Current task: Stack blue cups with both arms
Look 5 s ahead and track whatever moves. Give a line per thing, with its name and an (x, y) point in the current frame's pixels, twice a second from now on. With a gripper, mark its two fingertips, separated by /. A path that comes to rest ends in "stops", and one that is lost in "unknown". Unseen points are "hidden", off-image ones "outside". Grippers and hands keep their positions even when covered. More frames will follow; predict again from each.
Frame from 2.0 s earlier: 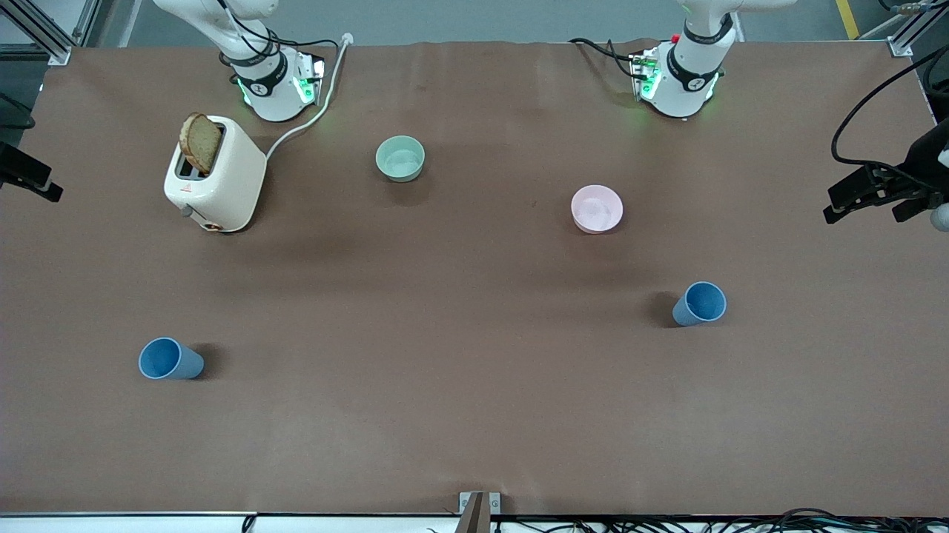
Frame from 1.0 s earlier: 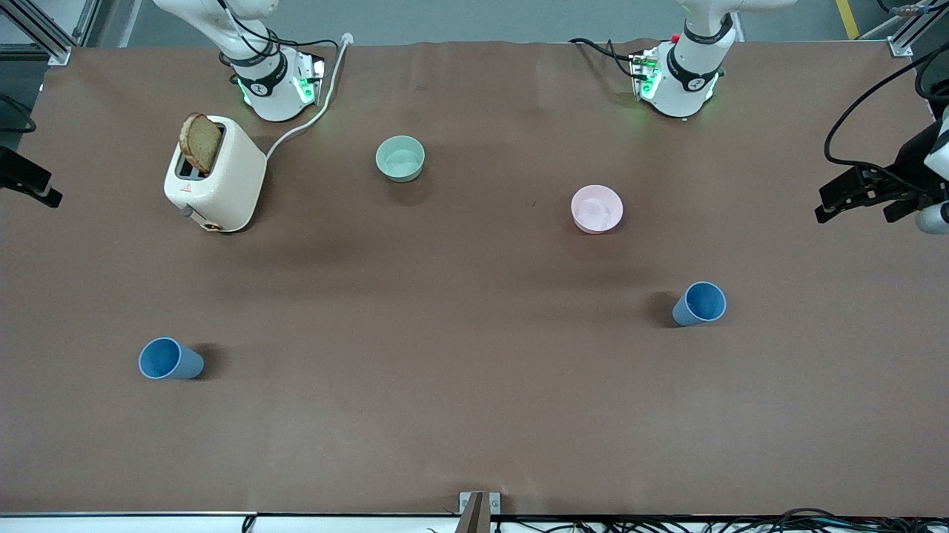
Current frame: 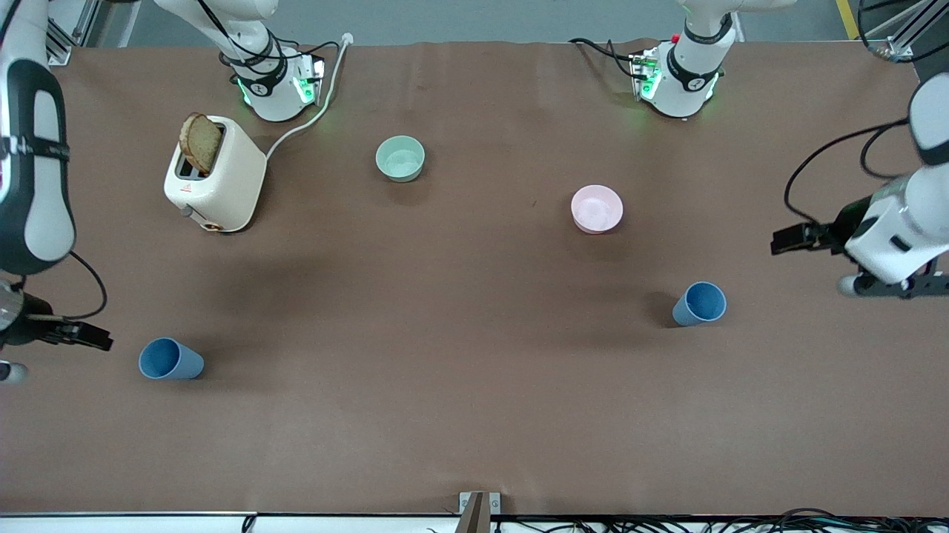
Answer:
blue cup: (171, 358) (171, 358) (171, 358) (158, 357) (130, 354) (114, 333) (116, 283) (118, 234) (116, 212) stops
blue cup: (700, 303) (700, 303) (700, 303) (700, 304) (700, 306) (693, 308) (676, 310) (658, 313) (552, 289) (478, 284) (456, 284)
robot's left gripper: (775, 249)/(830, 248) (754, 294)/(803, 293) (729, 316)/(774, 315) (706, 314)/(748, 313) (691, 306)/(731, 307) (706, 302)/(720, 302) (718, 301)/(720, 301) (702, 313)/(704, 314) (569, 297)/(571, 298) (491, 274)/(493, 275) (475, 274)/(477, 275)
robot's right gripper: (57, 338)/(105, 344) (111, 351)/(146, 357) (139, 353)/(150, 355) (150, 354)/(153, 355) (133, 358)/(135, 358) (68, 326)/(71, 327) (70, 237)/(73, 237) (90, 222)/(92, 222) (83, 201)/(86, 201) stops

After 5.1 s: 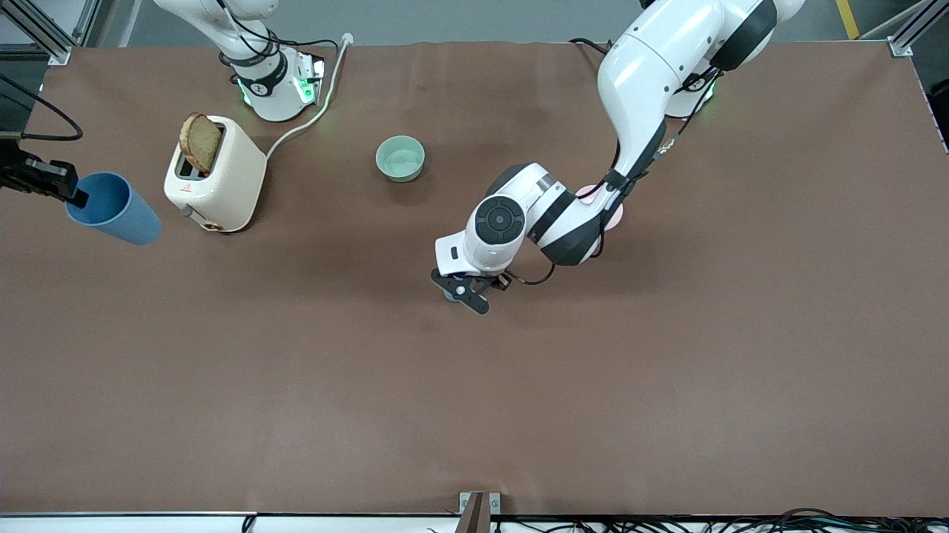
blue cup: (113, 207) (178, 211) (244, 216) (319, 223) (422, 247) (452, 257) (452, 269) (452, 280) stops
robot's left gripper: (476, 274)/(478, 276) (467, 260)/(494, 279) (537, 272)/(584, 293) (701, 331)/(756, 336) (813, 320)/(875, 314) (880, 278)/(947, 268) (851, 256)/(913, 249) (832, 248)/(892, 243) (825, 239)/(884, 235) (827, 224)/(890, 220) (840, 222)/(904, 217)
robot's right gripper: (81, 201)/(84, 201) (82, 202)/(85, 202) (128, 206)/(131, 207) (298, 214)/(300, 214) (405, 240)/(408, 241) (432, 250)/(434, 250) (429, 260)/(431, 260) (415, 264)/(441, 268) (316, 259)/(366, 270) (148, 251)/(207, 261) (25, 200)/(89, 204)

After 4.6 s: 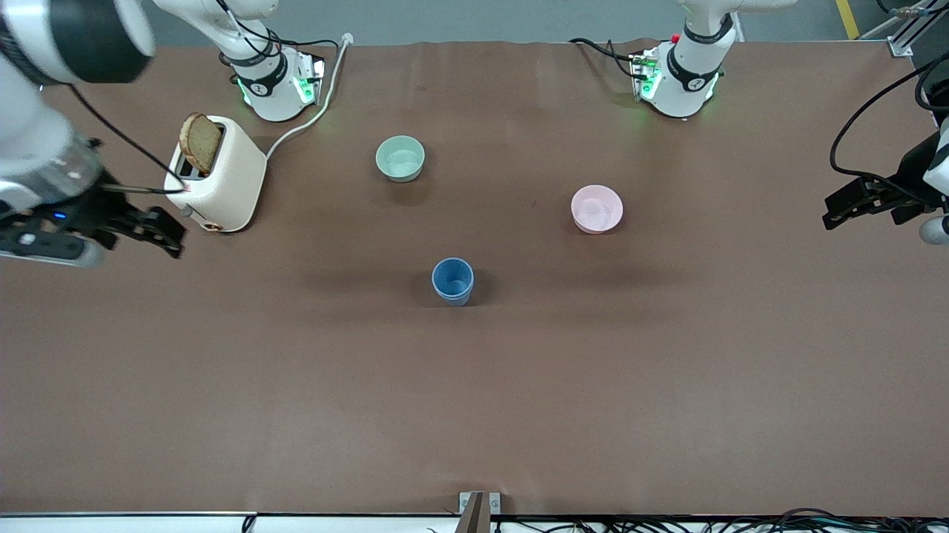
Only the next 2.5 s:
robot's right gripper: (114, 244)/(175, 252) (14, 184)/(78, 188) outside/(59, 162) outside/(50, 160) outside/(49, 161) outside/(44, 168)

